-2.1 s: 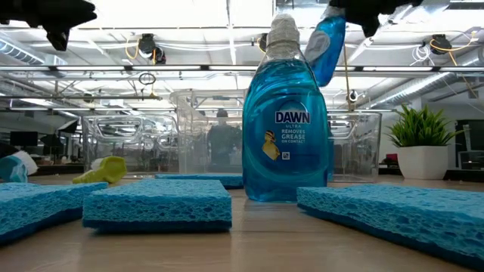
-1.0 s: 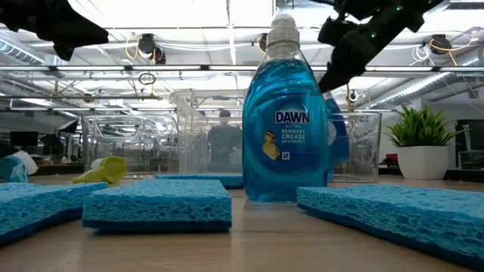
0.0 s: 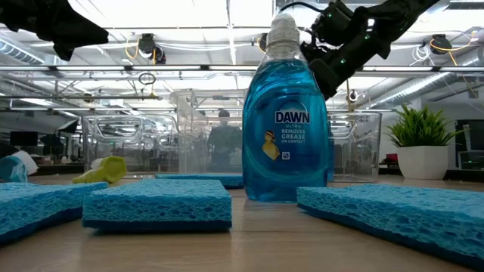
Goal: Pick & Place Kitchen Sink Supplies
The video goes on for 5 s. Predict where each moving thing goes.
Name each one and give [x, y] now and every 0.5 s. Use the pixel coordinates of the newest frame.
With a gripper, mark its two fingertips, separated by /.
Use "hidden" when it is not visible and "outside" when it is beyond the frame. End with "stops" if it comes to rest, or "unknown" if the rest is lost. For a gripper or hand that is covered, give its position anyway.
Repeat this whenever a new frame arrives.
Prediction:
robot's left gripper: [110, 41]/[109, 36] [110, 41]/[109, 36] [110, 40]/[109, 36] [110, 40]/[109, 35] [110, 40]/[109, 35] [111, 41]/[110, 35] [125, 48]/[124, 43] [128, 57]/[128, 52] [131, 51]/[130, 46] stops
robot's right gripper: [284, 116]/[285, 118] [284, 117]/[287, 119] [288, 103]/[292, 104] [302, 49]/[304, 55] [341, 12]/[333, 32] outside outside outside outside outside outside

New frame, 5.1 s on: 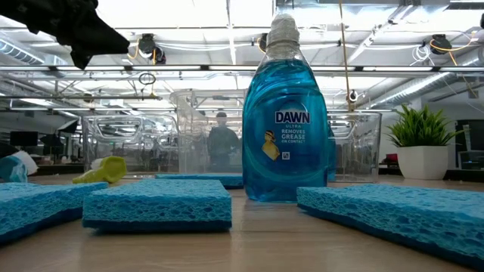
blue dish soap bottle: hidden hidden hidden hidden hidden hidden [326, 37] [333, 72] [339, 106] [342, 132] [339, 139]
robot's left gripper: [130, 51]/[130, 46] [130, 51]/[130, 45] [130, 51]/[130, 45] [130, 51]/[130, 45] [130, 51]/[130, 46] [130, 51]/[130, 46] [131, 50]/[130, 45] [135, 42]/[134, 38] stops
robot's right gripper: outside outside outside outside outside outside [335, 15]/[338, 26] [331, 54]/[338, 63] [327, 90]/[335, 95] [322, 116]/[331, 120] [321, 123]/[330, 128]

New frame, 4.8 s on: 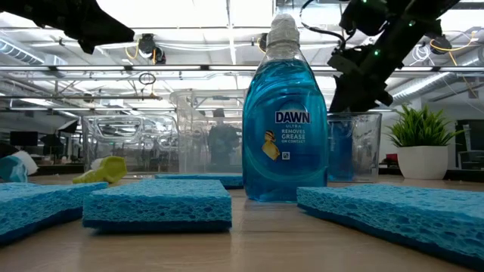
robot's right gripper: [324, 125]/[332, 129] [320, 122]/[331, 128] [320, 106]/[332, 113] [310, 41]/[314, 59] outside/[309, 17] outside/[300, 18] outside/[290, 26] [289, 37]/[270, 65] [292, 43]/[270, 73] [272, 48]/[254, 77] [263, 68]/[250, 90]

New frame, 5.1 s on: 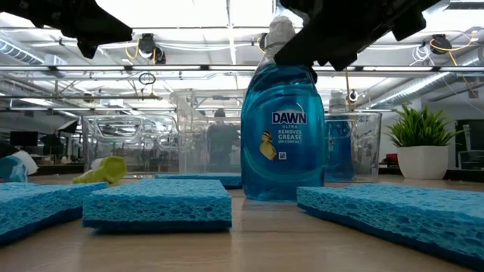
blue Dawn dish soap bottle: [283, 117] [282, 99] [288, 9] [297, 43] [307, 78] [316, 112] [307, 128] [305, 129] [304, 129] [305, 129] [303, 134]
robot's right gripper: [264, 73]/[251, 94] [259, 74]/[252, 87] outside [318, 6]/[317, 17] [309, 53]/[310, 60] [295, 90]/[298, 93] [288, 111]/[292, 115] [288, 115]/[294, 119] [288, 116]/[294, 120] stops

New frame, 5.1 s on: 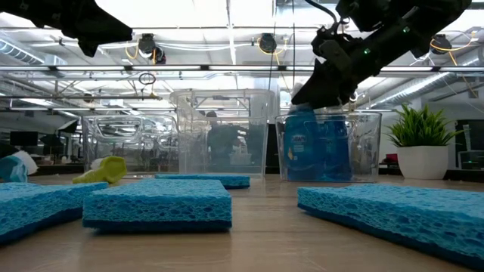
robot's left gripper: [134, 38]/[133, 33] [134, 37]/[133, 32] [135, 36]/[133, 31] [135, 34]/[134, 28] [135, 34]/[134, 28] [135, 35]/[134, 29] [132, 43]/[131, 38] [129, 50]/[128, 45] stops
robot's right gripper: [289, 117]/[294, 123] [292, 86]/[297, 95] [317, 13]/[312, 33] outside outside outside outside/[388, 51] [381, 75]/[379, 116] [412, 107]/[406, 148] [417, 90]/[401, 136] [388, 26]/[370, 89]

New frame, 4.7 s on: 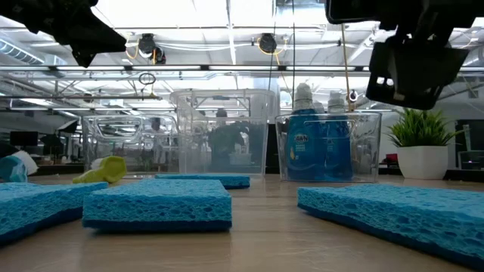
blue sponge: [412, 215] [412, 215] [412, 215] [412, 215] [412, 215] [412, 215] [412, 215] [433, 210] [455, 197] [452, 193] [452, 193]
robot's right gripper: [395, 47]/[379, 106] outside/[340, 49] [348, 86]/[352, 118] [350, 133]/[365, 157] [366, 178]/[390, 200] [356, 167]/[379, 194] [368, 198]/[389, 221] [442, 247]/[454, 244] [464, 213]/[471, 209] [410, 140]/[421, 156] [413, 134]/[418, 155]

